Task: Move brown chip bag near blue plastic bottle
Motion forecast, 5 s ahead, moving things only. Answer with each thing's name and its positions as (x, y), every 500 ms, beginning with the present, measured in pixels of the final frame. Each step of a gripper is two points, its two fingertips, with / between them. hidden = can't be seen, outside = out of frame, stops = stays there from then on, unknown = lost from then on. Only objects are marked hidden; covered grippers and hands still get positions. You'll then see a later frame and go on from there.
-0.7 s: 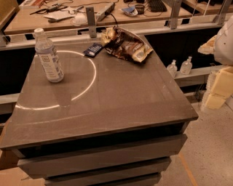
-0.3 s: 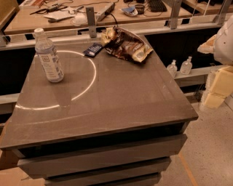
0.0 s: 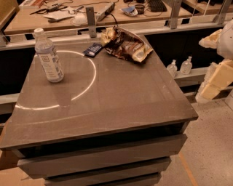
brown chip bag: (126, 44) (126, 44) (126, 44) (126, 44) (126, 44) (126, 44) (126, 44) (126, 44) (123, 47) (120, 49) (119, 50)
robot gripper: (199, 100)/(200, 43) (177, 77)/(191, 32) (163, 67)/(183, 28) (154, 63)/(175, 29) (143, 62)/(165, 30) (131, 59)/(155, 32) (121, 56)/(144, 33) (118, 55)/(137, 35) (122, 50)/(133, 37) (125, 45)/(130, 40) (126, 46)/(130, 41)

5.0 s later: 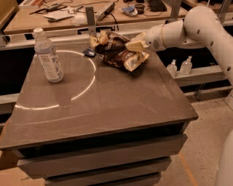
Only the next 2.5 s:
brown chip bag: (119, 50) (110, 61) (100, 69) (91, 73) (90, 77) (90, 77)
robot gripper: (126, 46)/(130, 41) (119, 54)/(122, 49) (110, 60)/(113, 55) (102, 64)/(105, 58) (99, 67)/(100, 56) (114, 63)/(122, 38)

